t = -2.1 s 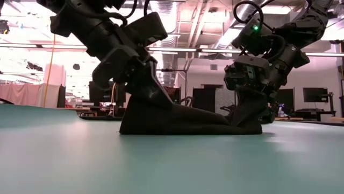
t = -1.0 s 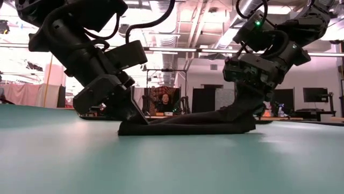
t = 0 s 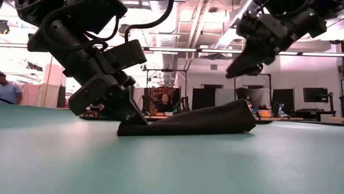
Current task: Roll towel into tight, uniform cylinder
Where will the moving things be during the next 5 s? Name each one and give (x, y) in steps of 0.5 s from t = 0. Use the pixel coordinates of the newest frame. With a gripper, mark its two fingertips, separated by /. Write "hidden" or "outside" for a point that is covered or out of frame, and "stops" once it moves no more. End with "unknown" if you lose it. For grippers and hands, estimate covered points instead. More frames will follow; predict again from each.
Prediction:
dark rolled towel: (193, 121) (193, 121) (192, 122) (188, 127) (189, 126) (186, 127) stops
robot's left gripper: (140, 132)/(140, 132) (139, 132)/(139, 132) (138, 133)/(138, 133) (141, 131)/(141, 131) (139, 137)/(139, 137) (128, 134)/(128, 134) (130, 114)/(130, 114) (136, 77)/(136, 77) outside (96, 29)/(96, 29) (93, 31)/(93, 31)
robot's right gripper: (224, 75)/(223, 80) (198, 64)/(198, 65) (199, 112)/(199, 112) (206, 134)/(206, 134) (207, 135)/(207, 135) (207, 136)/(207, 136) (200, 121)/(200, 121) (200, 82)/(200, 83) (242, 13)/(242, 14) (278, 17)/(277, 18) (267, 39)/(266, 39)

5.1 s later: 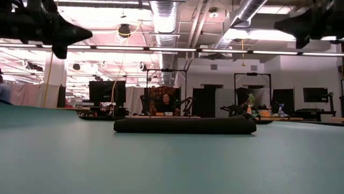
robot's left gripper: (92, 33)/(92, 33) (90, 43)/(90, 43) (91, 46)/(91, 46) (91, 52)/(91, 52) stops
robot's right gripper: (269, 31)/(269, 32) (276, 35)/(275, 36) (270, 48)/(269, 49) (267, 54)/(267, 55) stops

